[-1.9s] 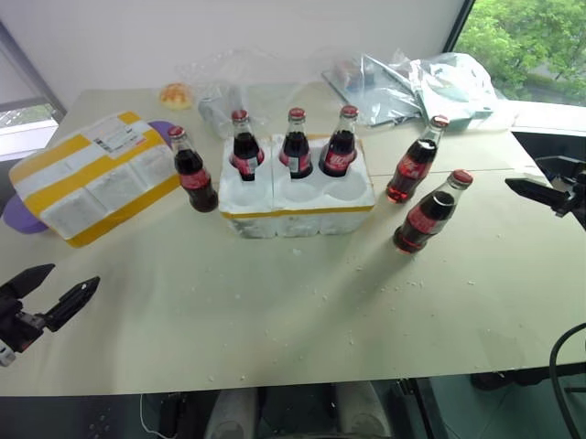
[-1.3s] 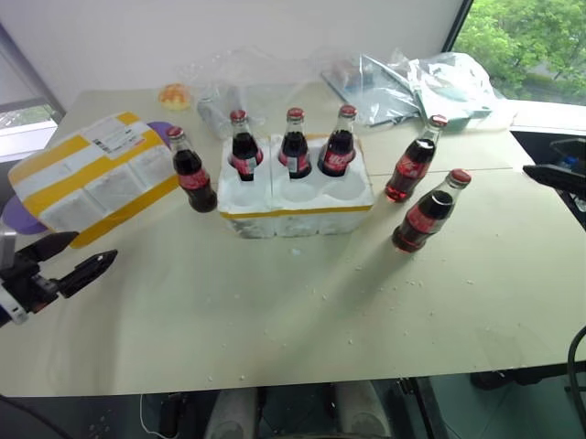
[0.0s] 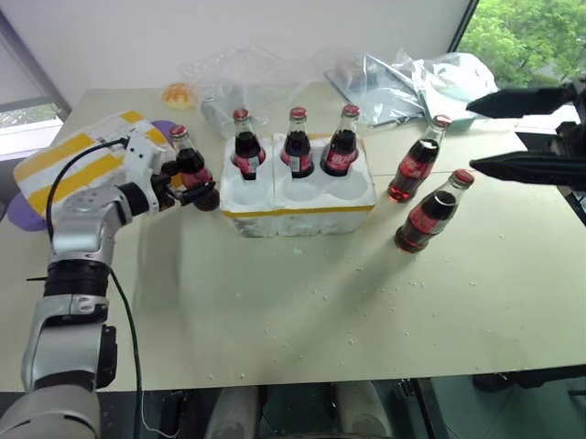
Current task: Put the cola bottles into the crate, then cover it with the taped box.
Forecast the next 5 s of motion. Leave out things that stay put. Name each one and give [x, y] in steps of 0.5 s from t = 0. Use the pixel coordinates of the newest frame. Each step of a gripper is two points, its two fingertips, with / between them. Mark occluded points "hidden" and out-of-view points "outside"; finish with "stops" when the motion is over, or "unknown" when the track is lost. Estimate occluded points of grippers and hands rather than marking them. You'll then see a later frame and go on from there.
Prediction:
glass cola bottle: [193, 172] [193, 172] [182, 155] [217, 117] [241, 138] [250, 172] [250, 178] stops
left gripper: [190, 162]/[215, 184] [200, 162]/[221, 181] [195, 153]/[215, 170] [239, 122]/[257, 146] [259, 144]/[274, 168] [267, 155]/[280, 186] [230, 124]/[239, 164] [225, 148]/[229, 193] [235, 158]/[239, 203] [245, 168]/[250, 214] [249, 173]/[256, 219]
right gripper: [470, 164]/[466, 107] [465, 166]/[463, 111] [462, 169]/[463, 116] [456, 172]/[457, 119] [450, 177]/[453, 126] [445, 177]/[450, 127] [475, 175]/[488, 132] [489, 184]/[510, 148] [455, 201]/[481, 174] [422, 217]/[451, 200] [407, 217]/[437, 206]

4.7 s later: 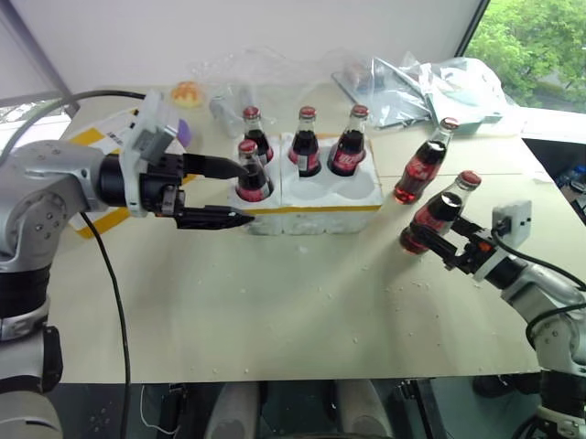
glass cola bottle: [433, 214] [438, 207] [392, 155] [328, 138] [307, 163] [303, 177] stops
glass cola bottle: [418, 162] [418, 162] [418, 162] [418, 162] [418, 162] [418, 162] [418, 162] [418, 162] [420, 158] [416, 150] [384, 129]
left gripper: [249, 172]/[255, 219] [248, 174]/[257, 220] [238, 174]/[252, 218] [225, 169]/[244, 212] [219, 166]/[240, 208] [222, 162]/[242, 204] [228, 161]/[247, 203] [233, 160]/[251, 202] [229, 158]/[248, 200] stops
right gripper: [409, 224]/[439, 210] [405, 212]/[435, 203] [357, 168]/[386, 157] [296, 156]/[323, 141] [277, 180]/[302, 157] [296, 186]/[320, 158] [355, 177]/[384, 158] [413, 167]/[448, 159] [402, 162]/[433, 152] [391, 155]/[420, 146] [354, 142]/[384, 128]

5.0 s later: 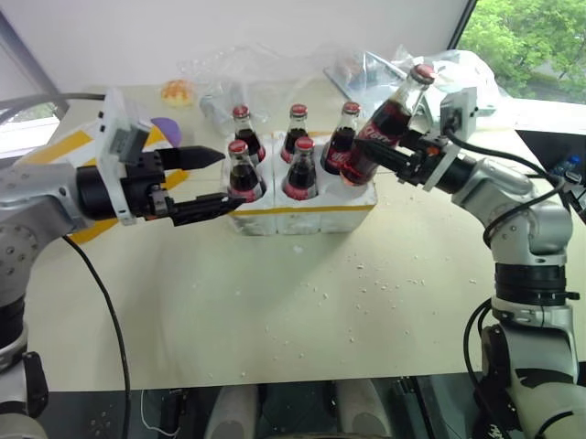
glass cola bottle: [384, 129] [362, 152] [353, 177] stops
white foam box with yellow tape: [102, 175] [102, 175] [102, 175] [102, 175] [102, 175] [102, 175] [102, 175] [106, 133] [112, 64] [277, 52] [317, 117]
left gripper: [225, 156]/[245, 199] [225, 157]/[245, 199] [188, 179]/[214, 215] [42, 224]/[81, 243] [2, 226]/[20, 248] [15, 213]/[28, 232] [27, 200]/[36, 216] [21, 160]/[29, 174] [5, 94]/[13, 109] [157, 52]/[162, 69] [215, 90]/[216, 105]
right gripper: [354, 142]/[384, 128] [336, 169]/[362, 150] [346, 182]/[367, 147] [423, 170]/[430, 123] [404, 176]/[403, 121] [408, 164]/[410, 108] [412, 153]/[417, 96] [418, 157]/[425, 102] [425, 177]/[433, 129] [418, 177]/[430, 134] [418, 171]/[433, 131]

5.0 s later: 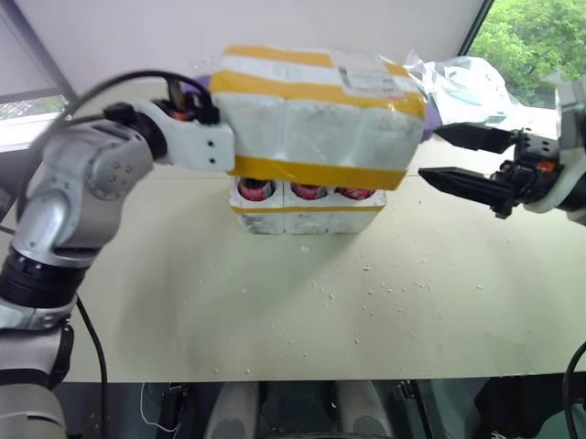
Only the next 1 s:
white foam box with yellow tape: [317, 117] [312, 137] [310, 144]
left gripper: [215, 90]/[216, 105] [223, 121]/[223, 136] [175, 134]/[195, 180]

